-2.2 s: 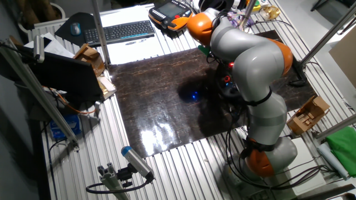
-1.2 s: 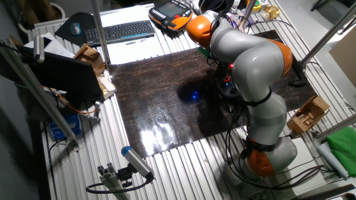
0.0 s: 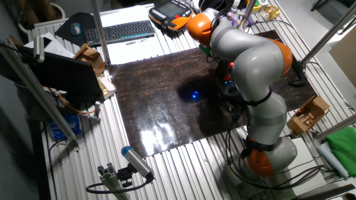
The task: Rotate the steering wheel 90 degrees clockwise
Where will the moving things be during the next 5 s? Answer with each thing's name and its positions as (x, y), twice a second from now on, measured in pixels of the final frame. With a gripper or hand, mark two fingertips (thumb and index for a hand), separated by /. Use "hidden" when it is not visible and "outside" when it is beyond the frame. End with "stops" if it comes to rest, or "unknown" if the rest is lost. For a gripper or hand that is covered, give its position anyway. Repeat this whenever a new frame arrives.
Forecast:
gripper: (222, 58)/(225, 61) (226, 54)/(229, 58) (229, 53)/(231, 57) (230, 52)/(232, 57) (232, 51)/(233, 56) (234, 50)/(235, 55) (234, 50)/(235, 55) (235, 50)/(235, 55) (234, 47)/(235, 57) (230, 45)/(234, 57) (224, 46)/(230, 57)

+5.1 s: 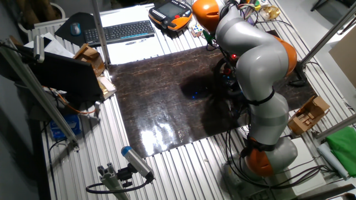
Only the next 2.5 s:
human hand: outside outside (128, 11)/(128, 14) (134, 14)/(134, 19) (141, 18)/(142, 25) (142, 19)/(142, 25)
gripper: (223, 47)/(229, 58) (218, 52)/(224, 59) (219, 57)/(221, 59) (219, 61)/(219, 61) stops

